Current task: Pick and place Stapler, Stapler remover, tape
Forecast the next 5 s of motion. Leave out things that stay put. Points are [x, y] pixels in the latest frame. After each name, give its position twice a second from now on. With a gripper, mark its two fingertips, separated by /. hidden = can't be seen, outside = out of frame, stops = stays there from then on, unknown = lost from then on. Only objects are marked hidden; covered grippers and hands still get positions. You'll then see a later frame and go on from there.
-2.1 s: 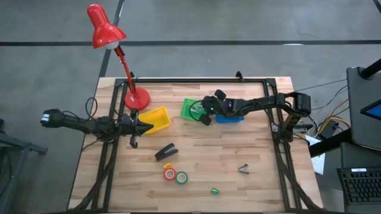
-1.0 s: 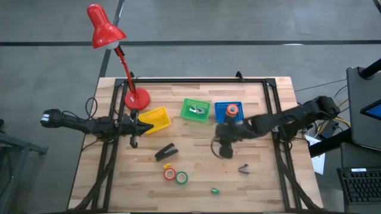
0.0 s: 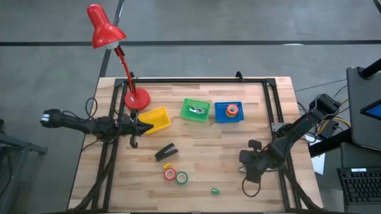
grey metal staple remover: [243, 169] [243, 169] [243, 169] [243, 169] [240, 168] [223, 148] [207, 122] [200, 108] stops
robot's right gripper: [245, 165]/[245, 163] [245, 165]/[245, 163] [246, 165]/[246, 164] [246, 165]/[246, 164] [243, 163]/[243, 163] [226, 147]/[226, 147] [211, 119]/[211, 119] [206, 106]/[206, 106] [205, 107]/[205, 107] [204, 107]/[204, 107] [200, 111]/[201, 108]

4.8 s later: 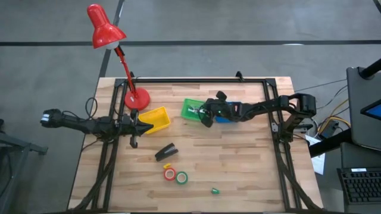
robot's right gripper: [202, 107]/[204, 105] [198, 119]/[199, 114] [198, 129]/[199, 124] [199, 133]/[199, 129] [203, 151]/[203, 147] [201, 155]/[201, 152] [193, 167]/[193, 163] [185, 174]/[185, 166] [183, 176]/[184, 169] [183, 177]/[183, 171] [183, 175]/[183, 172]

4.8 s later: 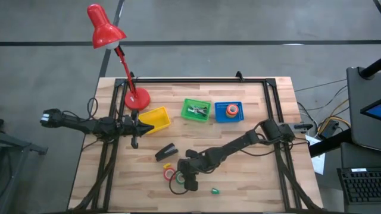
green tape roll: [182, 178] hidden hidden hidden hidden hidden [222, 114] stops
robot's right gripper: [183, 176]/[183, 172] [183, 174]/[183, 172] [192, 158]/[193, 157] [210, 132]/[210, 130] [225, 107]/[226, 106] [225, 108]/[226, 107] [223, 112]/[223, 111] [222, 113]/[224, 110] [216, 115]/[219, 111] [201, 142]/[201, 137] [196, 154]/[196, 150]

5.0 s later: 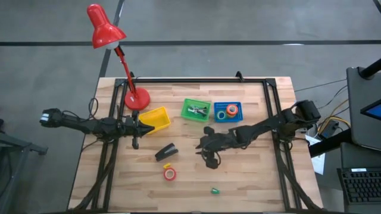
robot's left gripper: [154, 128]/[154, 129] [154, 129]/[154, 129] [154, 129]/[154, 129] [154, 129]/[154, 129] [154, 129]/[154, 129] [153, 122]/[153, 122] [154, 124]/[154, 124] [174, 135]/[174, 135] [181, 130]/[181, 134] stops
robot's right gripper: [196, 154]/[196, 150] [207, 171]/[207, 169] [220, 184]/[219, 183] [225, 191]/[224, 188] [227, 190]/[227, 188] [226, 182]/[226, 181] [222, 172]/[222, 172] [223, 180]/[223, 179] [224, 198]/[222, 189] [218, 200]/[216, 189] [216, 197]/[215, 189]

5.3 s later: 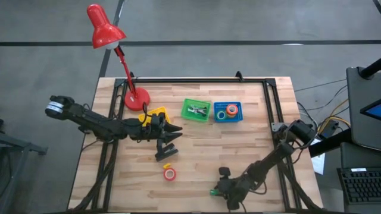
small green stapler: [214, 193] [211, 188] [206, 176] [204, 162] [204, 156] [203, 154] [202, 153] [201, 152] [201, 151] [184, 137] [163, 121]
robot's left gripper: [181, 127]/[181, 132] [181, 127]/[181, 132] [181, 128]/[181, 133] [187, 141]/[187, 147] [199, 147]/[199, 153] [199, 150]/[199, 156] [199, 149]/[199, 155] [199, 148]/[199, 153] [199, 149]/[199, 152] [196, 142]/[197, 145] [164, 119]/[165, 121]
robot's right gripper: [215, 194]/[214, 188] [212, 188]/[212, 186] [208, 182]/[208, 180] [205, 160]/[205, 157] [205, 157]/[205, 154] [205, 156]/[205, 153] [203, 155]/[203, 152] [202, 154]/[203, 151] [203, 154]/[203, 150] [209, 158]/[210, 150] [212, 162]/[212, 153]

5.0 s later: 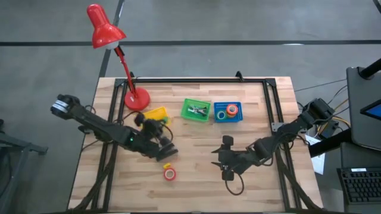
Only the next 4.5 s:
black stapler: [166, 152] [166, 152] [166, 152] [166, 152] [166, 152] [166, 152] [166, 152] [164, 145] [162, 135] [156, 121]
robot's left gripper: [164, 119]/[165, 121] [154, 119]/[157, 120] [154, 121]/[158, 122] [156, 119]/[162, 122] [173, 135]/[177, 141] [177, 148]/[179, 155] [177, 151]/[177, 153] [179, 149]/[180, 150] [169, 126]/[170, 127] [161, 112]/[162, 113]

